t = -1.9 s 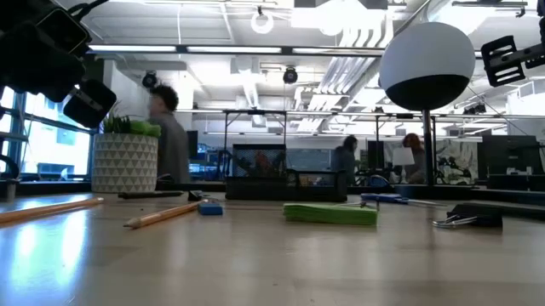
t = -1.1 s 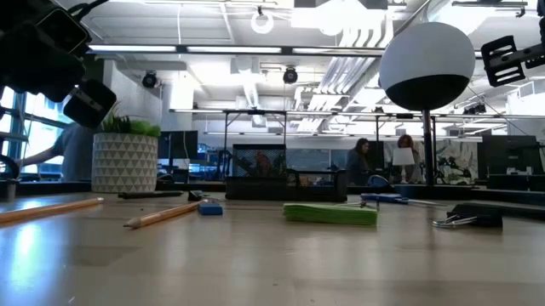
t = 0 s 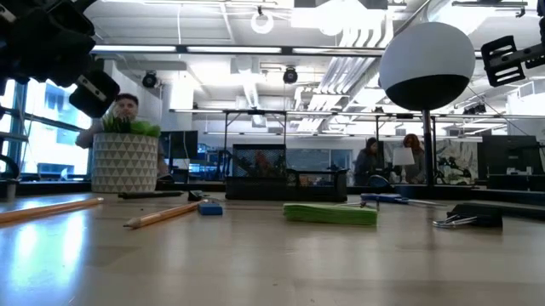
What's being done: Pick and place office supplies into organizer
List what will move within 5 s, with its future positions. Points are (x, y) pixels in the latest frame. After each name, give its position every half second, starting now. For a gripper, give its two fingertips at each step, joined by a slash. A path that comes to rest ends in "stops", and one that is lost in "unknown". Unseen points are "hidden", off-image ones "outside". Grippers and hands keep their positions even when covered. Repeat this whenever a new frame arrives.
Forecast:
robot's left gripper: (90, 41)/(90, 41) (122, 45)/(122, 45) (139, 58)/(139, 58) (149, 24)/(149, 24) (160, 45)/(158, 37) (179, 73)/(180, 64) (179, 104)/(185, 102) (165, 144)/(171, 145) (165, 157)/(171, 159) (157, 174)/(164, 176) (145, 193)/(152, 197)
robot's right gripper: outside outside outside (430, 69)/(430, 69) (423, 54)/(423, 54) (413, 51)/(413, 56) (400, 60)/(400, 68) (366, 31)/(366, 39) (338, 41)/(340, 46) (337, 36)/(339, 42) (337, 36)/(339, 42)

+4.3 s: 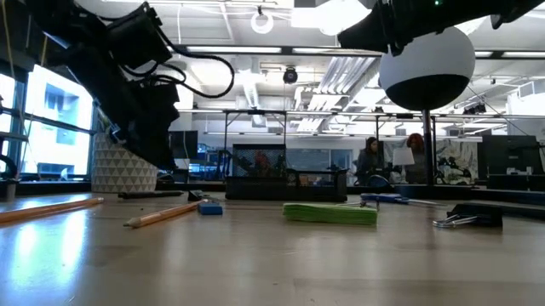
black pen: (151, 195) (151, 195) (151, 195) (151, 195) (151, 195) (151, 195) (152, 196) (162, 184) (184, 153) (200, 124) (211, 100)
robot's left gripper: (166, 170)/(173, 170) (149, 184)/(156, 187) (147, 195)/(154, 199) (146, 196)/(153, 200) (144, 199)/(151, 202) (142, 201)/(148, 203) (146, 201)/(148, 202) (156, 188)/(156, 188) (174, 153)/(174, 153) (181, 128)/(180, 129) (208, 91)/(207, 92)
robot's right gripper: (337, 39)/(340, 44) (337, 37)/(339, 42) (337, 36)/(339, 42) (337, 32)/(338, 39) (336, 29)/(337, 36) (336, 29)/(337, 36) (336, 29)/(337, 36) (337, 35)/(338, 41) (335, 40)/(336, 47) (315, 55)/(318, 62) (280, 67)/(281, 79)

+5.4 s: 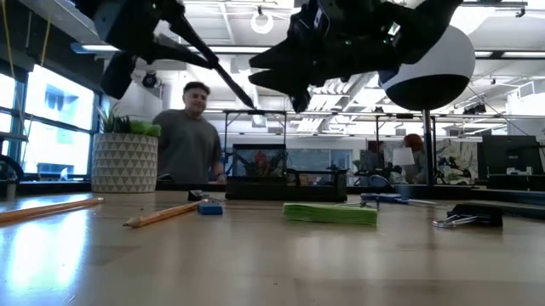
black pen: (226, 76) (223, 71) (225, 71) (230, 74) (235, 85) (240, 97) (251, 95) (253, 103) (254, 113) (254, 125) (255, 135)
robot's left gripper: (216, 61)/(214, 63) (215, 53)/(213, 55) (218, 49)/(217, 51) (219, 49)/(217, 52) (218, 58)/(216, 60) (211, 55)/(210, 57) (209, 133)/(209, 134) (226, 76)/(225, 75) (224, 65)/(224, 64) (221, 51)/(221, 50) (221, 56)/(221, 54)
robot's right gripper: (250, 62)/(248, 77) (244, 52)/(244, 75) (224, 58)/(225, 80) (212, 69)/(212, 82) (215, 86)/(215, 88) (229, 111)/(230, 111) (238, 103)/(239, 103) (244, 103)/(245, 104) (246, 109)/(247, 110) (242, 129)/(244, 130) (243, 132)/(245, 133)

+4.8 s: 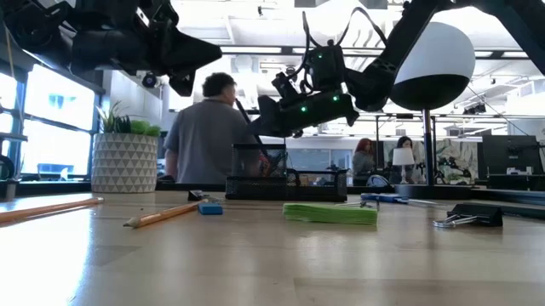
black pen: (255, 132) (255, 140) (260, 170) stops
robot's left gripper: (222, 54)/(221, 52) (222, 60)/(222, 59) (223, 63)/(222, 62) (220, 74)/(219, 73) (210, 102)/(209, 100) (192, 129)/(192, 127) (120, 126)/(121, 125) (73, 154)/(74, 154) (80, 190)/(82, 189) (71, 197)/(74, 197) (81, 203)/(84, 202)
robot's right gripper: (243, 131)/(245, 131) (244, 141)/(246, 142) (243, 140)/(246, 141) (236, 121)/(242, 124) (247, 99)/(254, 101) (279, 124)/(284, 123) (273, 114)/(278, 113) (262, 100)/(265, 101) (306, 123)/(304, 120) (386, 22)/(383, 24) outside/(424, 2)

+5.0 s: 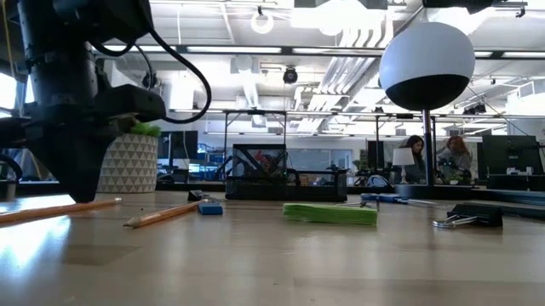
orange pencil: (51, 210) (58, 207) (59, 207) (59, 207) (74, 207) (94, 207) (95, 206) (97, 206) (98, 206) (101, 206) (130, 184)
robot's left gripper: (81, 203)/(84, 202) (80, 207)/(100, 205) (80, 213)/(100, 210) (84, 212)/(85, 212) (118, 200)/(119, 200) (223, 127)/(223, 127) (161, 159)/(163, 159) (156, 197)/(166, 199) (155, 195)/(160, 196) (161, 206)/(167, 207) (163, 212)/(164, 213)
robot's right gripper: outside/(424, 2) outside outside outside outside/(431, 0) (435, 7)/(433, 8) stops

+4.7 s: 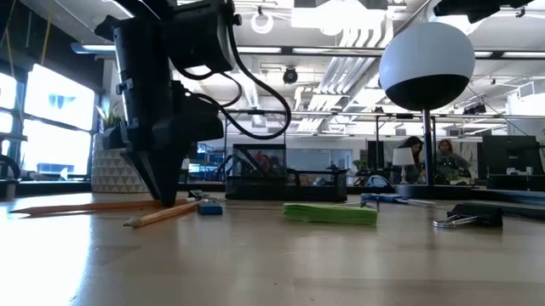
orange pencil: (101, 206) (149, 169) (196, 133) (247, 148) (279, 203) stops
robot's left gripper: (160, 212)/(165, 213) (163, 211)/(164, 211) (216, 149)/(216, 148) (278, 63)/(278, 63) (294, 82)/(294, 82) (301, 113)/(301, 113) (353, 41)/(353, 41) outside outside outside outside
robot's right gripper: (438, 9)/(436, 11) (438, 9)/(436, 11) (441, 36)/(439, 37) (432, 29)/(429, 32) (420, 90)/(418, 92) (391, 92)/(392, 94) (414, 103)/(414, 108) (451, 122)/(452, 125) (476, 178)/(482, 179) (485, 198)/(492, 199) (501, 218)/(506, 216)

